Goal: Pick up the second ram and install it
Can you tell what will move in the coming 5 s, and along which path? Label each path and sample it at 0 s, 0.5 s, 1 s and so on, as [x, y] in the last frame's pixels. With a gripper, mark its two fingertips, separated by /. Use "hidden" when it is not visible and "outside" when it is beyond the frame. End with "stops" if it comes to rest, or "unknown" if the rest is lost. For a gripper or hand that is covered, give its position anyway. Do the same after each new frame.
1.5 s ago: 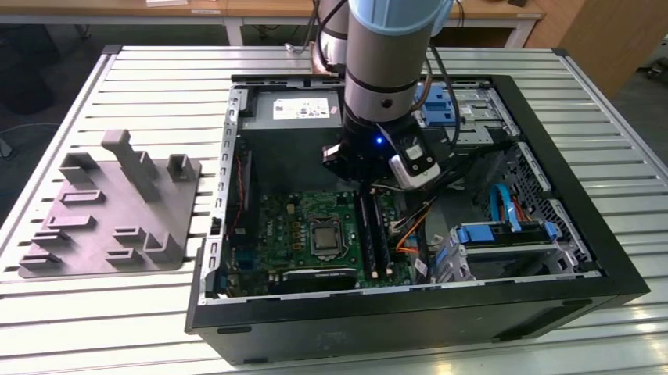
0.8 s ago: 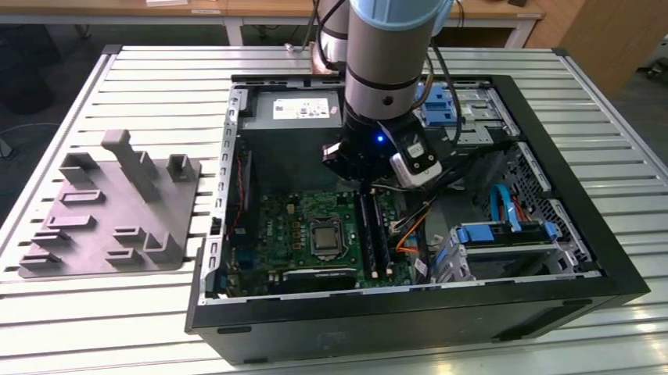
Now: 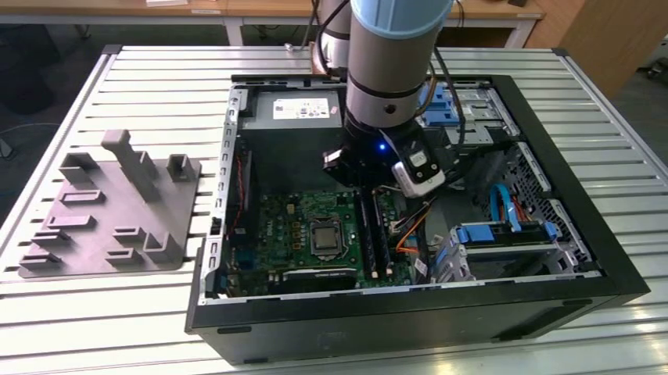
gripper: [369, 201]/[369, 201] [370, 205]/[370, 205] [371, 211]/[371, 211] [372, 216]/[372, 216] [373, 221]/[373, 221] [374, 227]/[374, 227] [375, 231]/[374, 231] [374, 234]/[374, 234] stops

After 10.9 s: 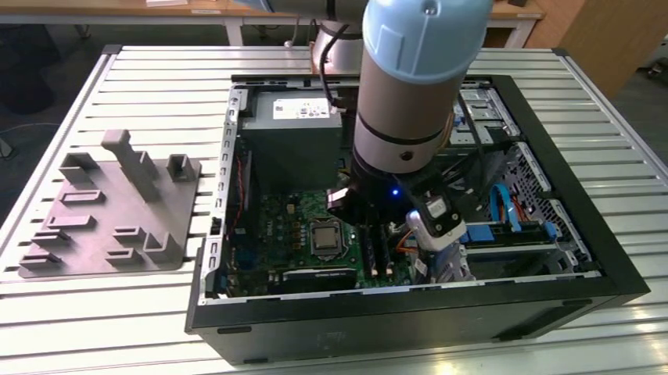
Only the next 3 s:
gripper: [377, 238]/[377, 238] [378, 234]/[378, 234] [377, 232]/[377, 232] [376, 225]/[376, 226] [375, 221]/[375, 221] stops

